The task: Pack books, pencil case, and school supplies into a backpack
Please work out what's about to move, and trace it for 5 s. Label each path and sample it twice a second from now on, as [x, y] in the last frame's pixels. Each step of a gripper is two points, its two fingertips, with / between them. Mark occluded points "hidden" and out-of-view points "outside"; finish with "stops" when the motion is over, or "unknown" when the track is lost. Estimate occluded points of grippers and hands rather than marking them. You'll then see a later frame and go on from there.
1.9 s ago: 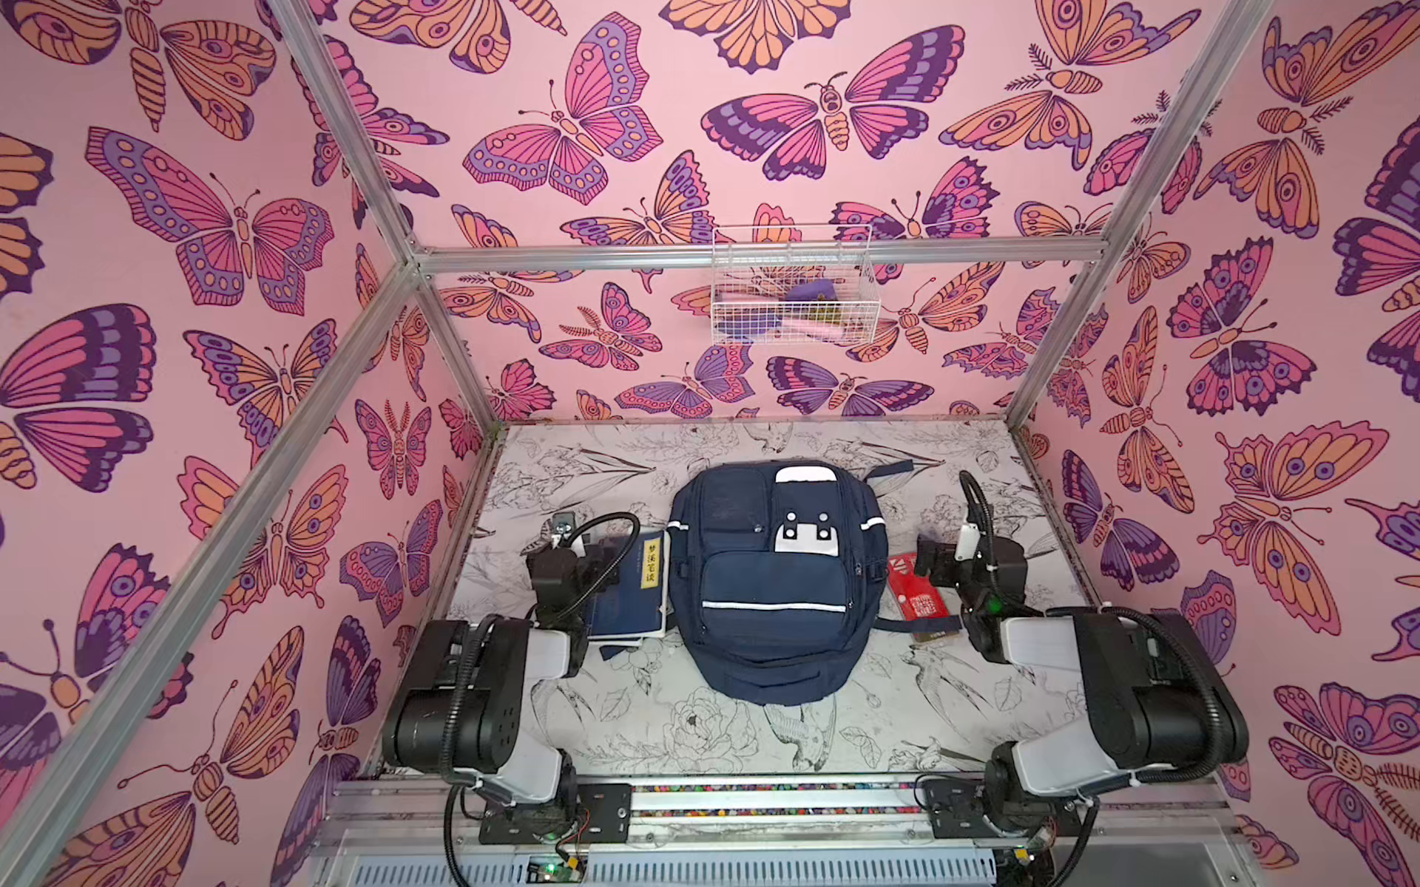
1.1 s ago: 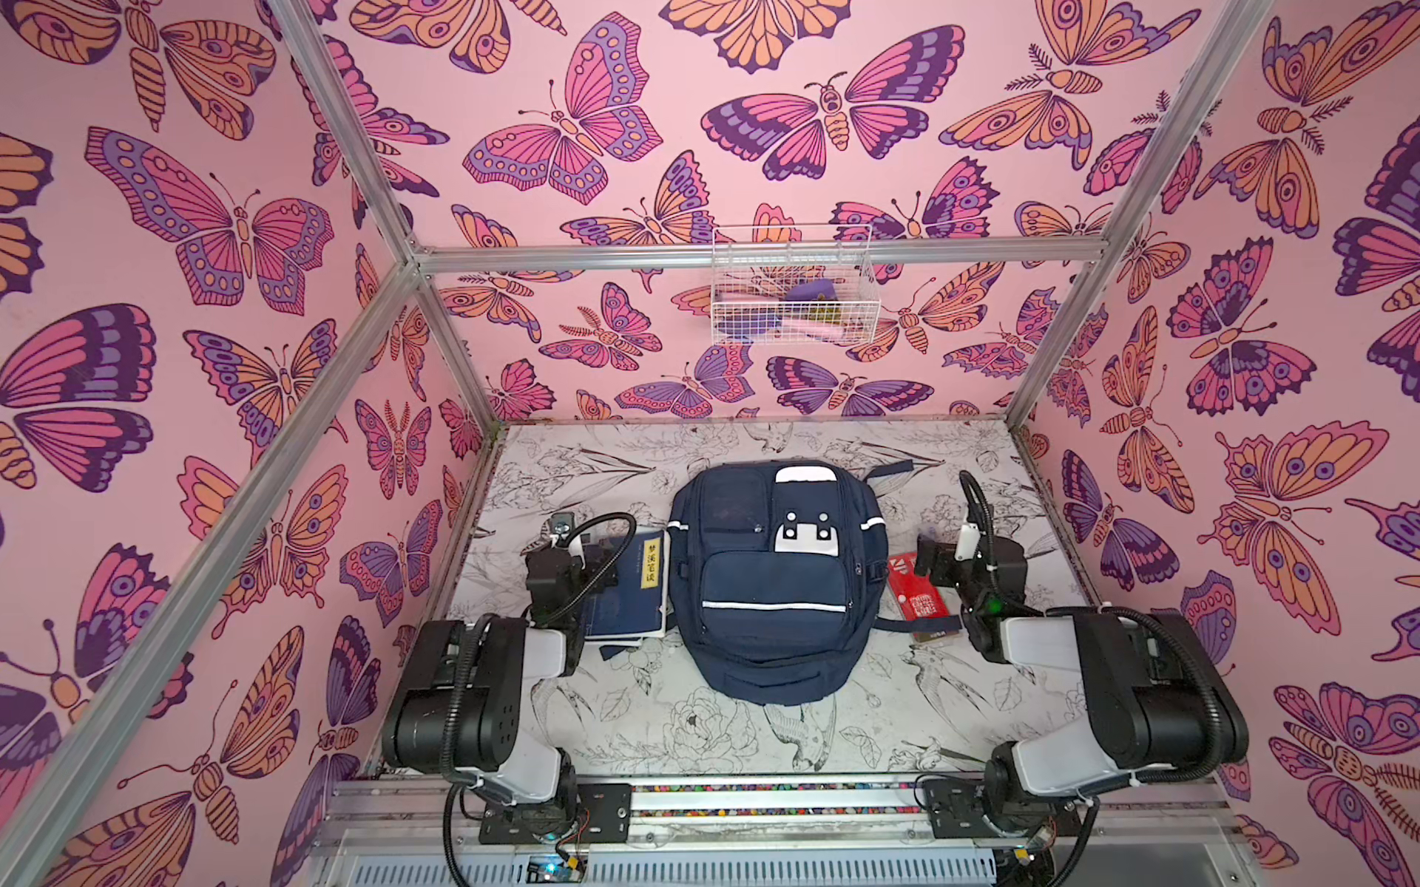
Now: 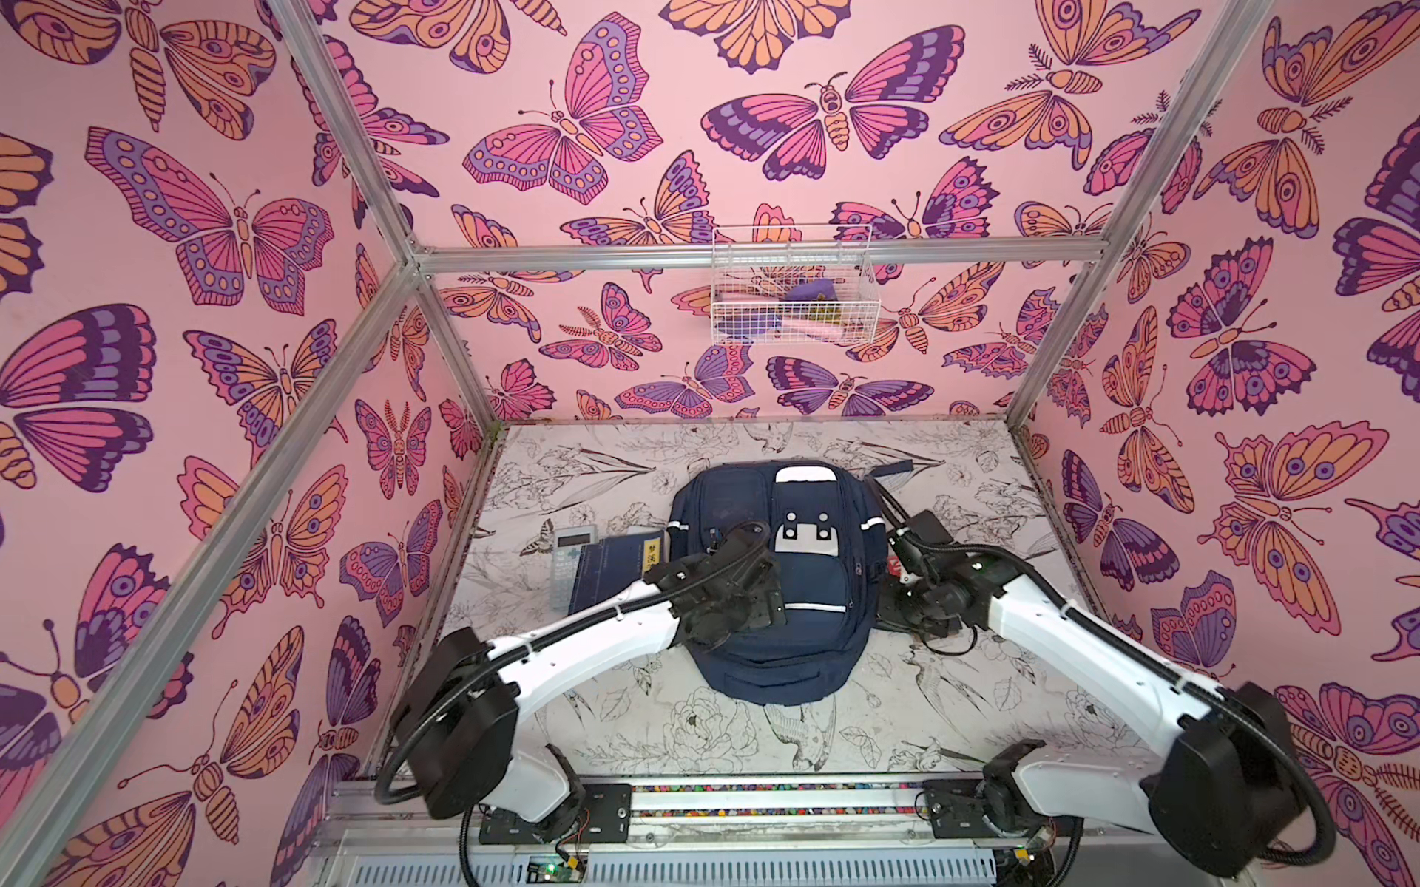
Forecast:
navy backpack: [777, 579] [773, 578] [769, 575] [764, 569] [772, 553] [783, 534] stops
left gripper: [759, 608]/[781, 599] [766, 614]/[787, 603] [767, 611]/[783, 603] [762, 605]/[773, 600] [758, 583]/[766, 579] [753, 555]/[760, 551] [754, 545]/[761, 541] [757, 538]/[764, 534] [759, 534]/[766, 530] [757, 537]/[764, 533] [753, 545]/[760, 541]
right gripper: [881, 608]/[887, 585] [840, 602]/[846, 582] [834, 595]/[841, 585] [834, 579]/[839, 571] [843, 579]/[847, 564] [854, 584]/[859, 560] [852, 595]/[856, 577] [847, 593]/[849, 581] [843, 592]/[845, 584] [842, 599]/[844, 593] [838, 617]/[842, 610]

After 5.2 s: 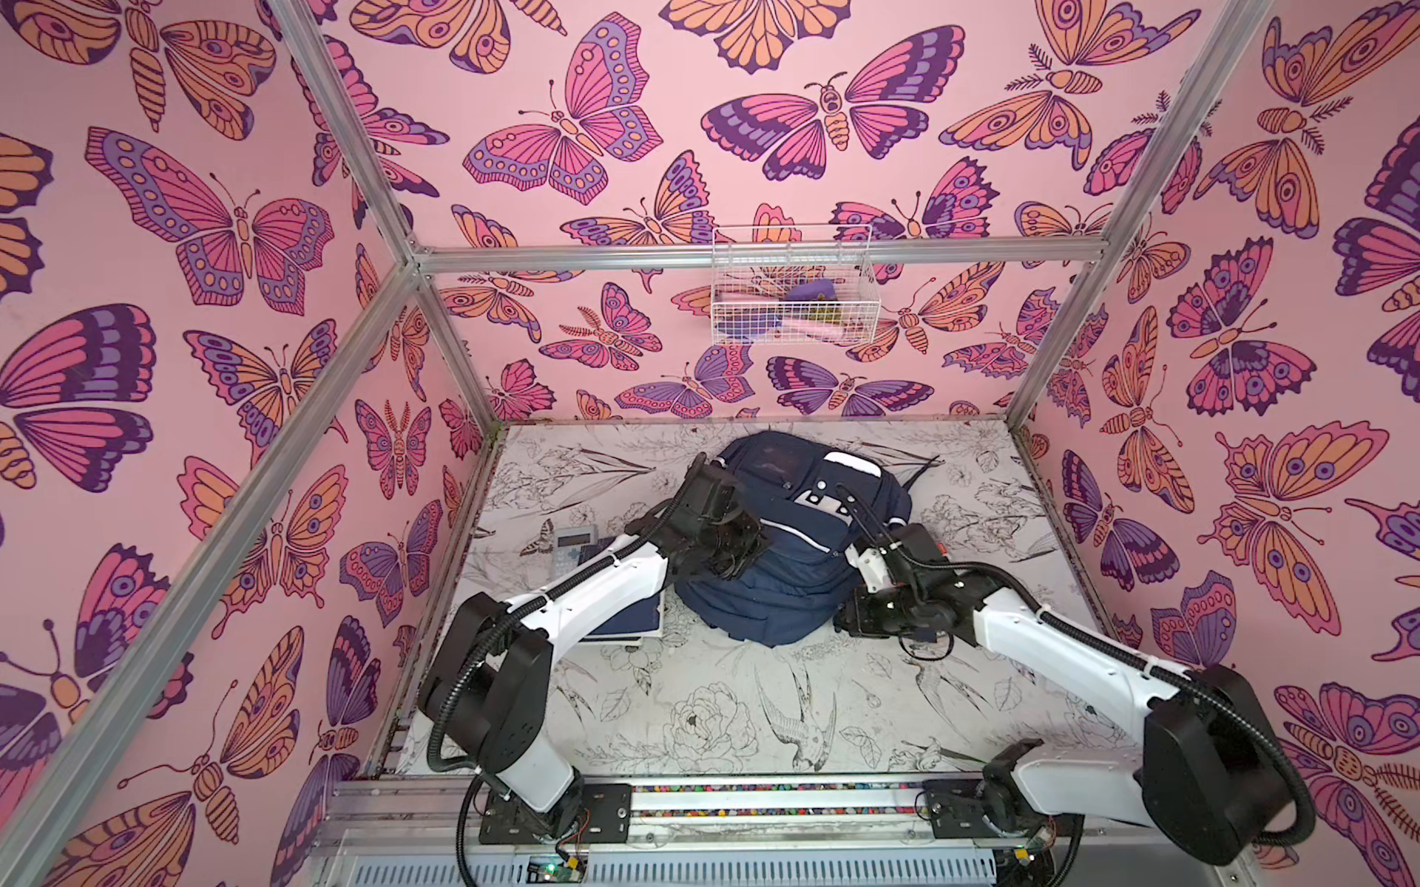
left gripper: [752, 548]/[759, 543] [739, 570]/[750, 559] [705, 540]/[718, 521] [709, 553]/[719, 539] [705, 558]/[711, 552] [703, 570]/[710, 563] [712, 551]/[721, 539] [731, 559]/[740, 548] [738, 573]/[745, 565] [732, 581]/[739, 575] [722, 571]/[729, 560]
right gripper: [837, 623]/[841, 616] [777, 623]/[781, 616] [805, 623]/[810, 616] [796, 622]/[800, 616] [759, 615]/[763, 608] [776, 604]/[780, 598] [815, 621]/[821, 614] [823, 625]/[830, 619] [815, 625]/[822, 619] [757, 622]/[764, 615] [727, 598]/[734, 590]

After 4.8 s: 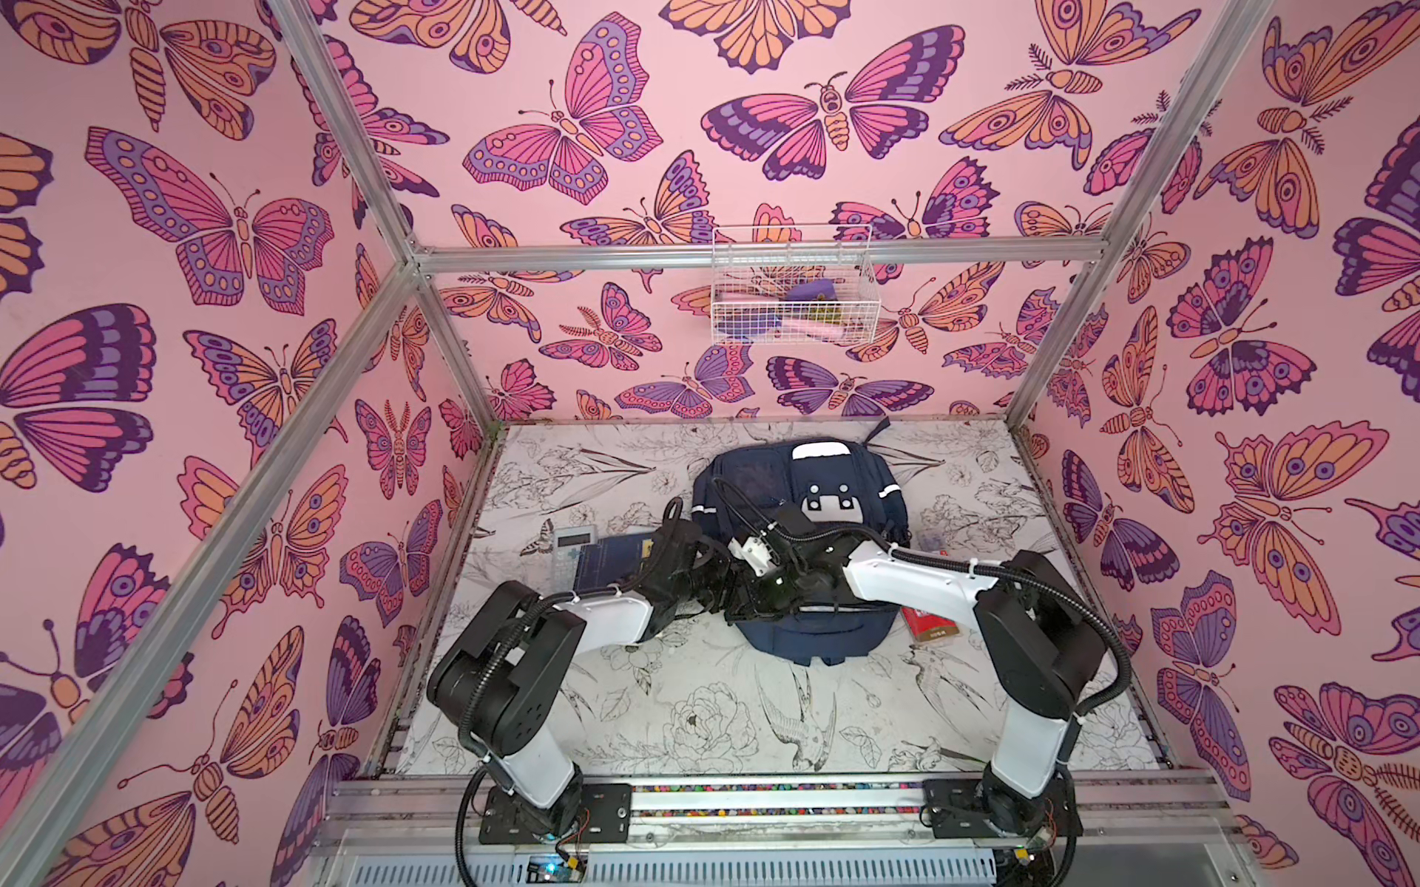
blue book with yellow label: [615, 585] [615, 585] [615, 585] [615, 585] [615, 583] [617, 580] [627, 566] [637, 552] [637, 535] [686, 519] [732, 514]
left gripper: [723, 583]/[730, 577] [719, 552]/[728, 534] [598, 583]/[614, 559] [587, 589]/[604, 567] [584, 581]/[602, 561] [582, 565]/[598, 545] [593, 559]/[610, 536] [606, 551]/[623, 533] [612, 527]/[626, 518] [664, 505]/[674, 496] [709, 497]/[718, 487]
right gripper: [730, 605]/[737, 599] [723, 588]/[730, 577] [655, 581]/[657, 558] [644, 581]/[648, 560] [644, 575]/[648, 558] [649, 564]/[651, 553] [655, 553]/[656, 544] [658, 544]/[658, 534] [698, 545]/[703, 527] [750, 534]/[753, 513] [764, 527]/[762, 512]

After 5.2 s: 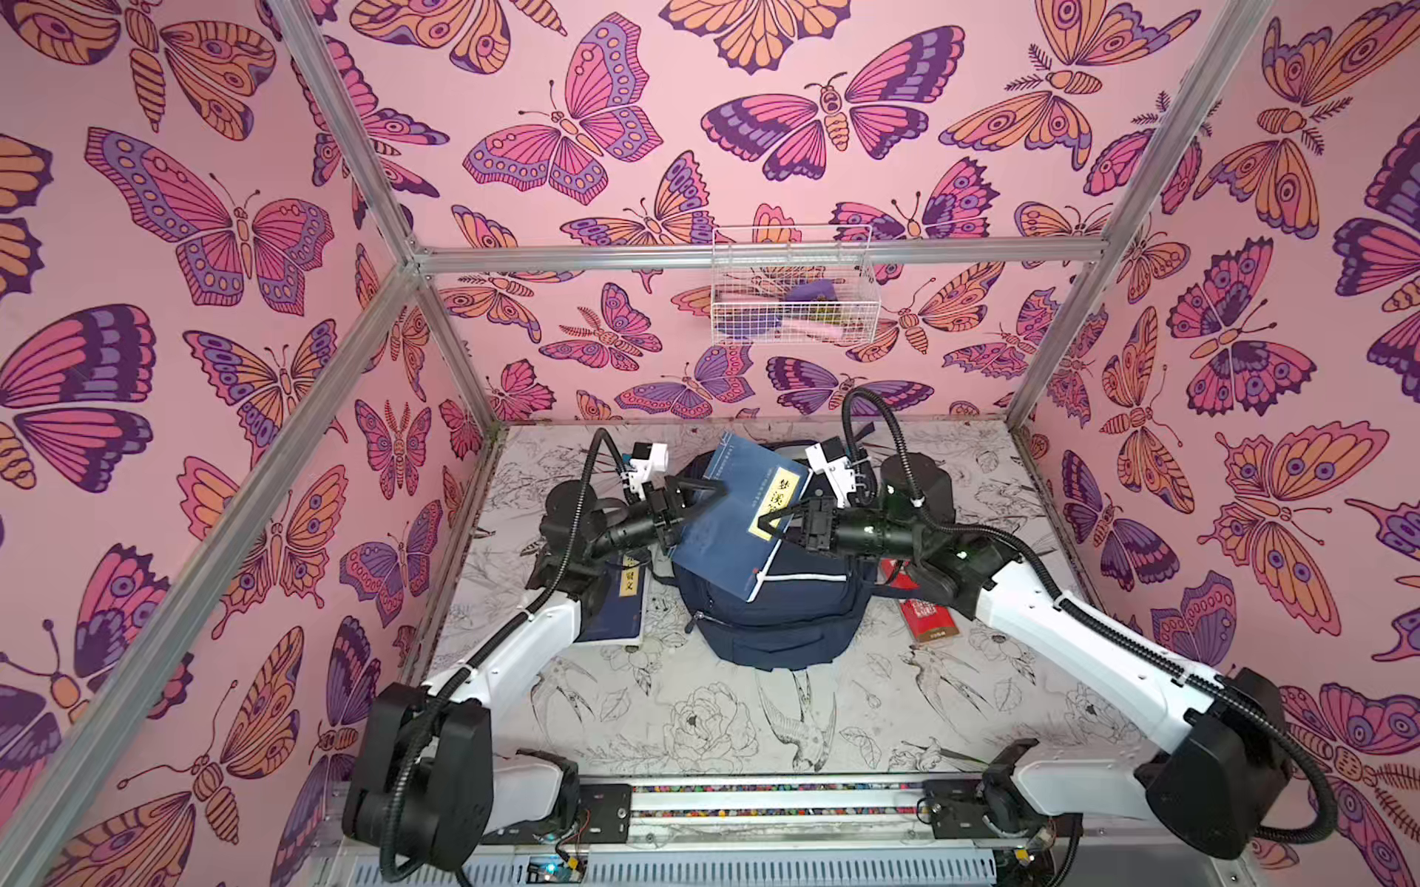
blue book with yellow label: [741, 514] [815, 537] [895, 561] [918, 574] [917, 577] [910, 565] [904, 578] [824, 568] hidden hidden hidden
left gripper: [717, 497]/[725, 486] [744, 552]/[758, 537] [777, 605]/[794, 593] [787, 623]/[803, 614] [786, 606]/[795, 599] [774, 559]/[783, 555] [772, 531]/[781, 526] [772, 518]/[781, 513] [772, 513]/[781, 508] [754, 522]/[762, 512] [721, 537]/[726, 516]
right gripper: [761, 528]/[759, 517] [831, 550]/[829, 541] [907, 575]/[905, 566] [931, 587]/[929, 578] [931, 591]/[928, 582] [924, 583]/[921, 574] [918, 594]/[915, 585] [843, 571]/[841, 563] [813, 561]/[814, 548] [807, 569]/[810, 546] [788, 571]/[791, 547]

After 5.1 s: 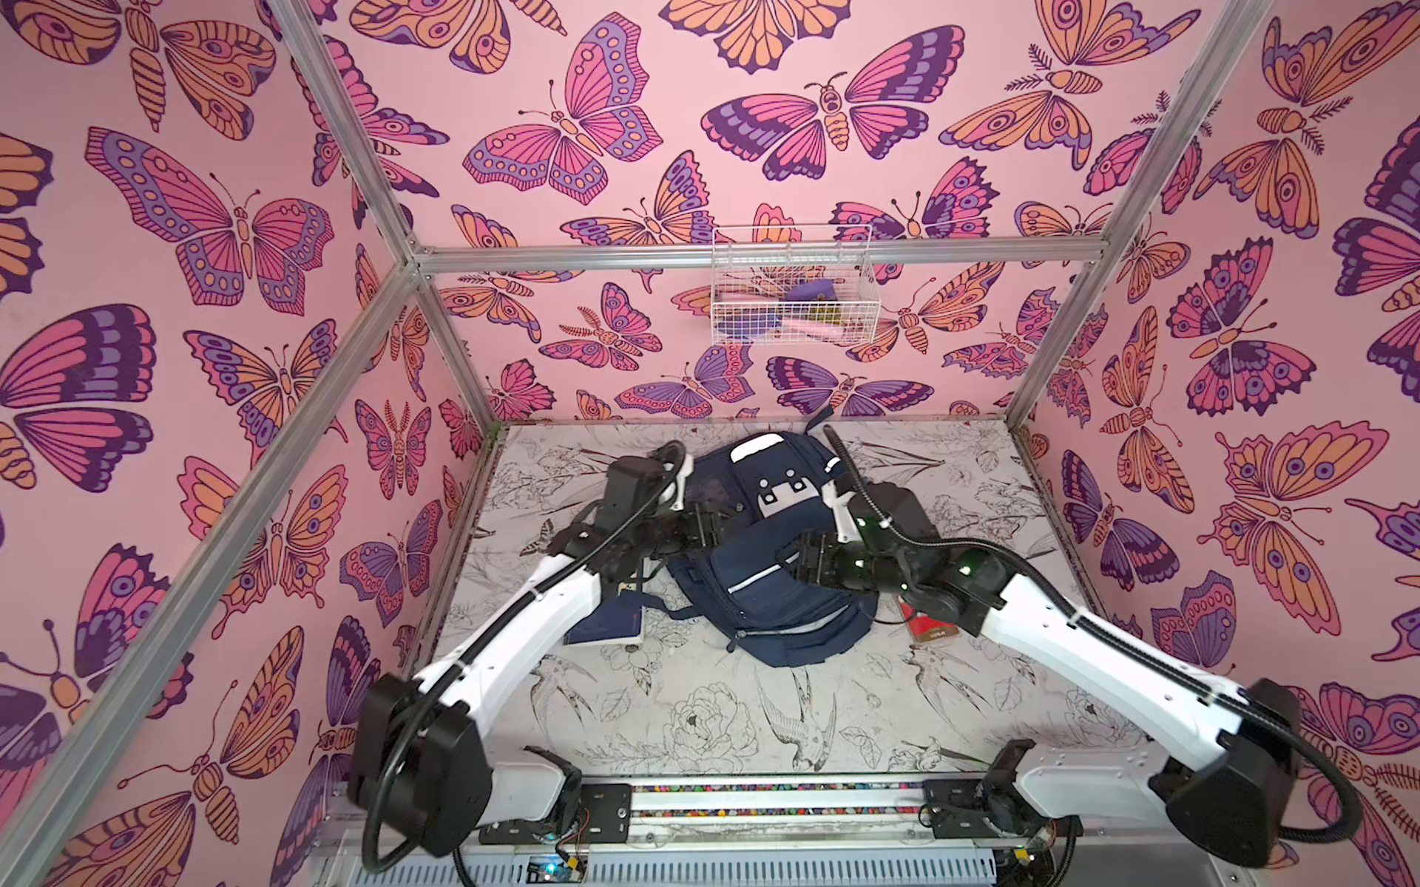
blue book with yellow label: [606, 592] [606, 592] [607, 591] [608, 590] [610, 587] [612, 585] [614, 582] [615, 582] [620, 581] [636, 542] [655, 487]
left gripper: [712, 541]/[717, 517] [579, 594]/[597, 570] [576, 613]/[596, 581] [573, 633]/[595, 592] [574, 632]/[595, 593] [575, 627]/[596, 592] [577, 622]/[597, 590] [579, 621]/[599, 592] [579, 598]/[596, 571] [582, 536]/[590, 507] [610, 480]/[616, 459]
right gripper: [783, 572]/[785, 548] [650, 577]/[657, 548] [640, 582]/[648, 557] [630, 587]/[639, 566] [628, 585]/[637, 567] [629, 582]/[637, 566] [630, 579]/[637, 566] [635, 579]/[641, 566] [645, 577]/[649, 567] [664, 547]/[666, 538] [688, 506]/[688, 497]

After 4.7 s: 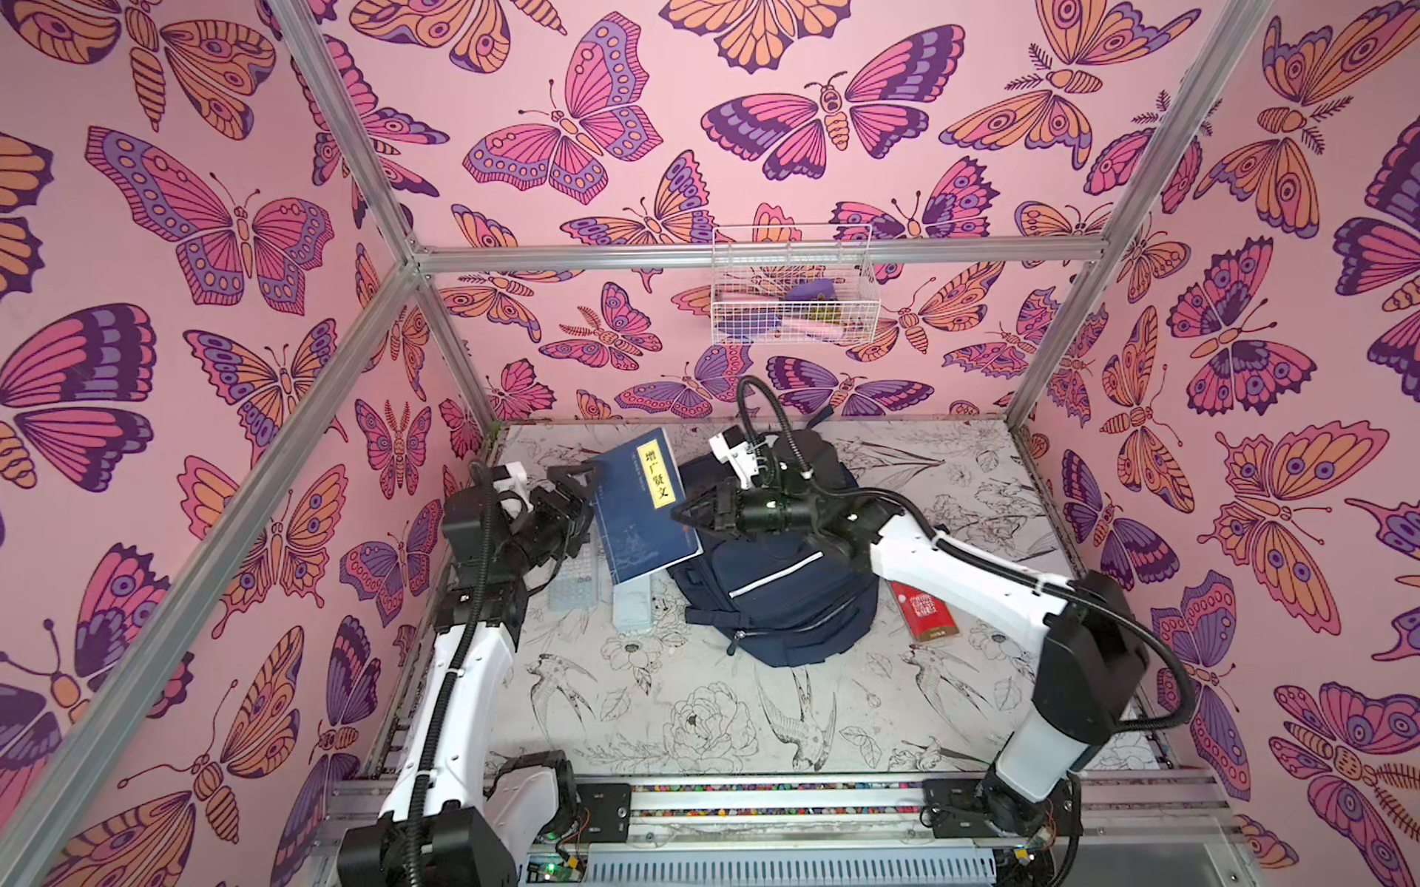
blue book with yellow label: [643, 506] [663, 475] [702, 493] [718, 501] [791, 513] [924, 553] [936, 572] [943, 585] stops
left gripper: [586, 508]/[588, 475] [626, 461]/[635, 448] [683, 465]/[694, 455] [707, 471]/[718, 459] [734, 491]/[741, 472] [789, 564]/[801, 542] [816, 601]/[833, 583] [833, 626]/[852, 612] [832, 622]/[843, 614] [823, 614]/[832, 607] [822, 608]/[831, 601]
right gripper: [674, 519]/[674, 510] [697, 497]/[697, 488] [739, 486]/[743, 471] [750, 490]/[752, 478] [815, 507]/[815, 498] [937, 549]/[937, 540] [951, 568]/[951, 559] [958, 580]/[958, 571] stops

